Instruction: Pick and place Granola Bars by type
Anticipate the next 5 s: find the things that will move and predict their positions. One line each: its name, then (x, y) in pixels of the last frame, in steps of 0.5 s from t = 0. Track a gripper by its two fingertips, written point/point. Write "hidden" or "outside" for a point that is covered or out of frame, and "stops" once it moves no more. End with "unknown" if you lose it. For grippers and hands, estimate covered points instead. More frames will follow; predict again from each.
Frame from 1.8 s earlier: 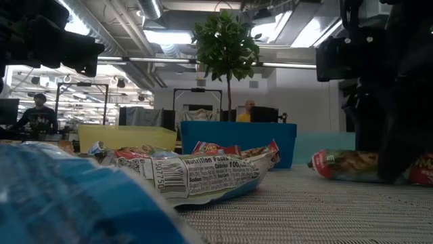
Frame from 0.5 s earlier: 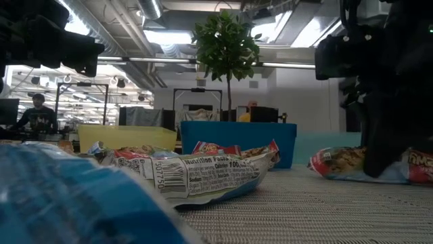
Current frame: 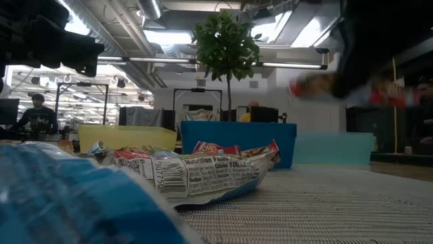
granola bar with red-ended wrapper: (352, 90) (339, 39) (332, 13) (328, 21) (314, 52) (312, 94) (309, 122) hidden hidden hidden hidden
robot's right gripper: (334, 95)/(333, 95) (327, 42)/(326, 42) (323, 15)/(324, 15) (318, 24)/(318, 25) (306, 48)/(307, 49) (306, 104)/(307, 104) (301, 137)/(302, 136) (299, 148)/(300, 147) (296, 144)/(298, 144) (291, 117)/(297, 116) (291, 68)/(286, 73)

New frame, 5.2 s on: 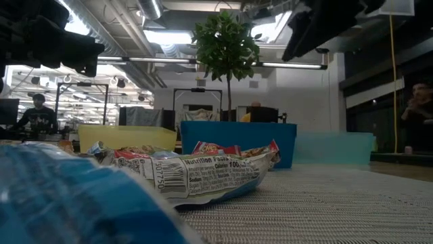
red and white granola bar: (236, 155) (236, 155) (236, 155) (236, 155) (236, 155) (236, 155) (234, 155) (232, 155) (248, 116) (269, 66) (286, 28)
blue wrapped granola bar: (78, 200) (78, 200) (78, 200) (78, 200) (78, 200) (78, 200) (81, 200) (91, 199) stops
robot's right gripper: (295, 58)/(284, 62) (291, 94)/(274, 92) (284, 140)/(268, 131) (253, 156)/(240, 142) (250, 163)/(239, 148) (248, 168)/(238, 153) (245, 173)/(237, 160) (241, 169)/(239, 164) (240, 123)/(238, 121) (283, 73)/(281, 71) (304, 8)/(303, 8)

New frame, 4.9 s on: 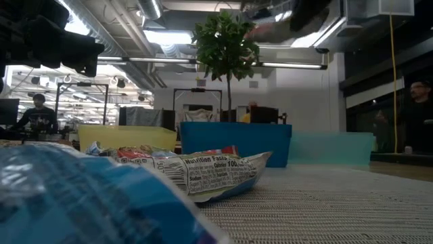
red and white granola bar: (286, 28) hidden hidden (319, 37) (313, 90) (312, 124) hidden hidden hidden hidden hidden
robot's right gripper: (296, 28)/(295, 28) outside outside (322, 40)/(323, 41) (316, 90)/(317, 91) (310, 128)/(311, 128) (312, 140)/(313, 140) (315, 144)/(316, 144) (314, 145)/(316, 144) (308, 144)/(313, 143) (302, 131)/(306, 130)

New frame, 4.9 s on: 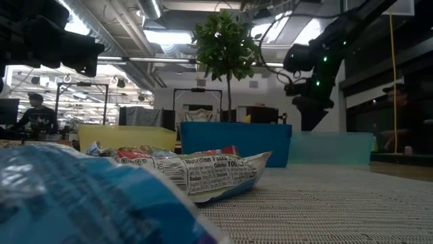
robot's right gripper: (303, 134)/(307, 133) (296, 99)/(298, 100) (294, 52)/(292, 56) outside outside outside (234, 22)/(205, 34) (234, 59)/(200, 72) (211, 122)/(194, 122) (219, 156)/(200, 152) (211, 156)/(197, 153)

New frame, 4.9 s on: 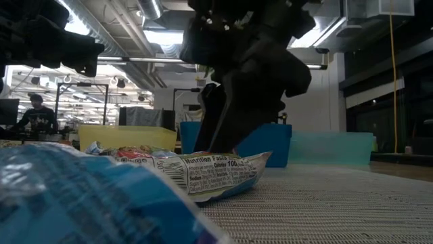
blue and red granola bar: (188, 161) (188, 161) (187, 162) (185, 162) (195, 144) (199, 109) (229, 60) (266, 8) hidden hidden hidden
granola bar with nutrition label: (191, 177) (189, 177) (186, 177) (183, 176) (204, 178) (211, 178) stops
blue wrapped granola bar: (93, 199) (90, 199) (83, 200) (76, 200) (102, 201) (108, 201) stops
robot's right gripper: (210, 156)/(196, 153) (211, 156)/(199, 154) (206, 184)/(195, 178) (208, 185)/(200, 180) (221, 159)/(217, 159) (225, 109)/(223, 109) (240, 83)/(238, 83) outside outside (324, 4)/(325, 5) (315, 40)/(316, 40)

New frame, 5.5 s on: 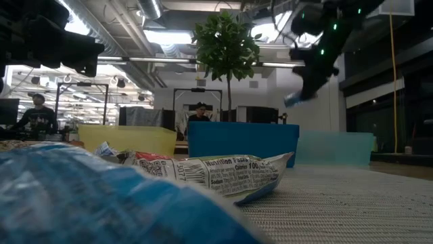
robot's right gripper: (303, 100)/(304, 100) (302, 131)/(302, 130) (301, 149)/(302, 149) (300, 151)/(305, 148) (296, 146)/(302, 143) (296, 118)/(302, 114) (307, 94)/(311, 93) (321, 65)/(316, 69) outside outside outside

